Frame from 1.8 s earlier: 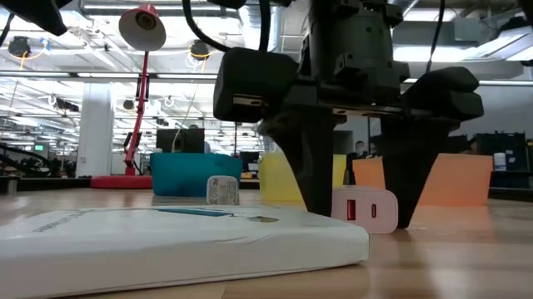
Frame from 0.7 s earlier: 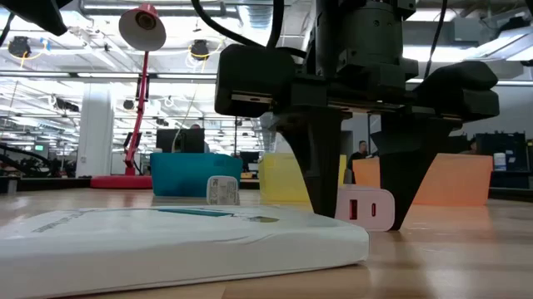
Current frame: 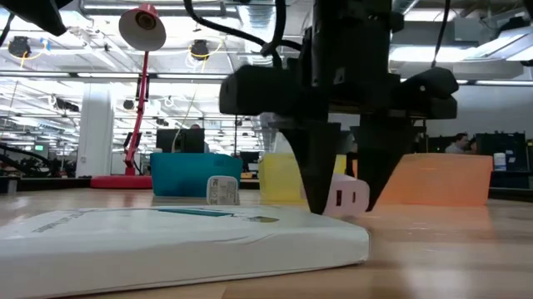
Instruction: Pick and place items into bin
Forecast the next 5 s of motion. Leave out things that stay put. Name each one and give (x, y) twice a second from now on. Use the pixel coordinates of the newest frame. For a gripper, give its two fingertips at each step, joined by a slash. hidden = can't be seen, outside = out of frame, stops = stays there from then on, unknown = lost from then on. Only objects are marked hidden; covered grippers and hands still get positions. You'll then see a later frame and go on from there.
pink USB charger: (342, 195) (313, 110) (303, 95) (298, 125) (301, 154) hidden hidden hidden hidden hidden hidden
robot's right gripper: (322, 210)/(361, 207) (294, 121)/(325, 125) (290, 102)/(313, 104) (288, 131)/(310, 132) (287, 160)/(310, 162) (291, 182)/(314, 184) (284, 195)/(309, 198) (278, 176)/(304, 179) (257, 116)/(283, 123) (230, 81)/(264, 97) (198, 136)/(236, 152)

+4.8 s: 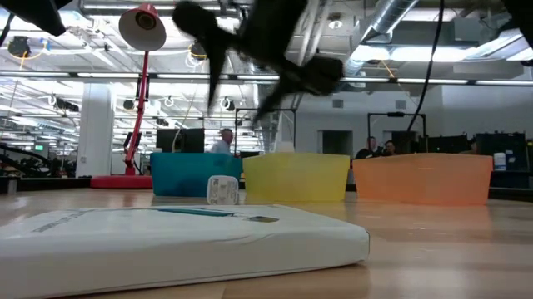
teal and white charger: (222, 191) (222, 191) (215, 191) (195, 190) (195, 190) (195, 190) (195, 190) (195, 190) (196, 187) (199, 174) (203, 160)
robot's right gripper: (205, 107)/(241, 125) (198, 141)/(235, 157) (187, 165)/(227, 181) (185, 159)/(223, 174) (170, 150)/(206, 167) (156, 130)/(176, 142) (179, 157)/(195, 161) (183, 160)/(199, 163) (185, 189)/(201, 188) (184, 191)/(199, 190) (188, 178)/(198, 179)

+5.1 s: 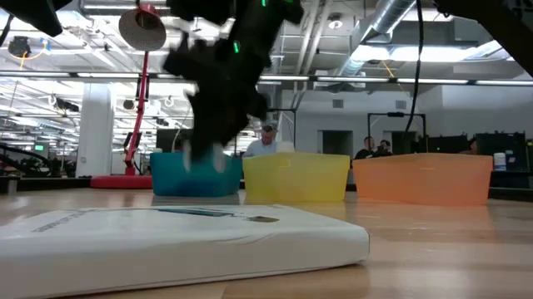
robot's left gripper: (54, 30)/outside (54, 30)/outside (54, 30)/outside (54, 30)/outside (54, 30)/outside (54, 30)/outside (54, 30)/outside (54, 30)/outside (54, 30)/outside (56, 30)/outside (20, 14)/outside
robot's right gripper: (196, 160)/(207, 161) (266, 91)/(278, 91) (277, 146)/(289, 144) (267, 176)/(281, 175) (269, 180)/(284, 179) (271, 177)/(286, 176) (264, 176)/(283, 175) (262, 144)/(280, 146) (220, 31)/(241, 55) outside outside

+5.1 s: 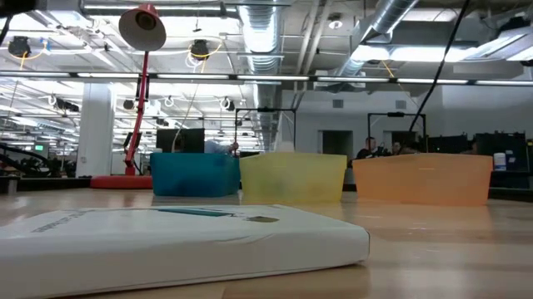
red charger: hidden hidden hidden hidden hidden hidden (144, 75) (278, 76) hidden hidden hidden
robot's left gripper: outside outside outside outside outside outside (201, 81)/(202, 78) (294, 133)/(300, 131) (296, 182)/(304, 182) (305, 168)/(316, 168) (300, 137)/(306, 129)

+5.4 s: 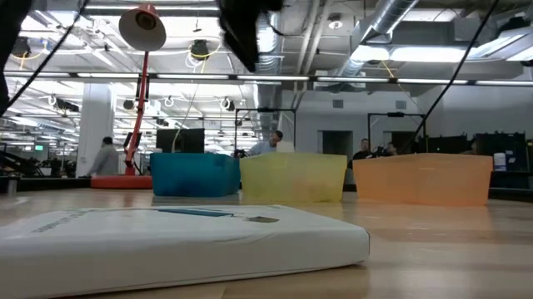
flat white box: (177, 246) (177, 246) (177, 246) (177, 246) (177, 246) (177, 246) (181, 246) (187, 245) stops
robot's left gripper: (254, 72)/(256, 63) outside (98, 87)/(83, 60) (78, 65)/(31, 27) (68, 111)/outside (83, 178)/(10, 181) (48, 172)/(47, 172) (63, 242)/(63, 242) (42, 263)/(42, 263) (35, 266)/(35, 266) (55, 264)/(55, 264)
robot's right gripper: outside outside outside/(377, 6) outside outside outside/(404, 1) outside/(403, 2) outside/(380, 35) (369, 130)/(409, 160) (413, 65)/(425, 92) (396, 4)/(407, 55)

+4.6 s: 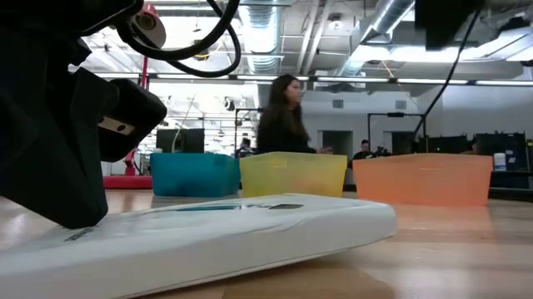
flat white box: (187, 243) (188, 244) (188, 243) (188, 242) (186, 236) (185, 230) (181, 219) (173, 197) (181, 204) (188, 185) (204, 166)
robot's left gripper: (36, 266)/(36, 266) (52, 265)/(52, 265) (55, 263)/(55, 263) (54, 263)/(54, 263) (57, 261)/(57, 261) (63, 257)/(63, 257) (50, 260)/(50, 260) (47, 262)/(47, 262) (59, 254)/(59, 254) (75, 125)/(75, 125) outside
robot's right gripper: (424, 33)/(433, 57) (378, 7)/(392, 64) outside/(359, 63) (333, 87)/(369, 146) (342, 161)/(382, 209) (289, 181)/(336, 239) (243, 140)/(287, 213) (207, 74)/(248, 162) (237, 152)/(268, 201) (235, 156)/(244, 169) (234, 58)/(239, 71)

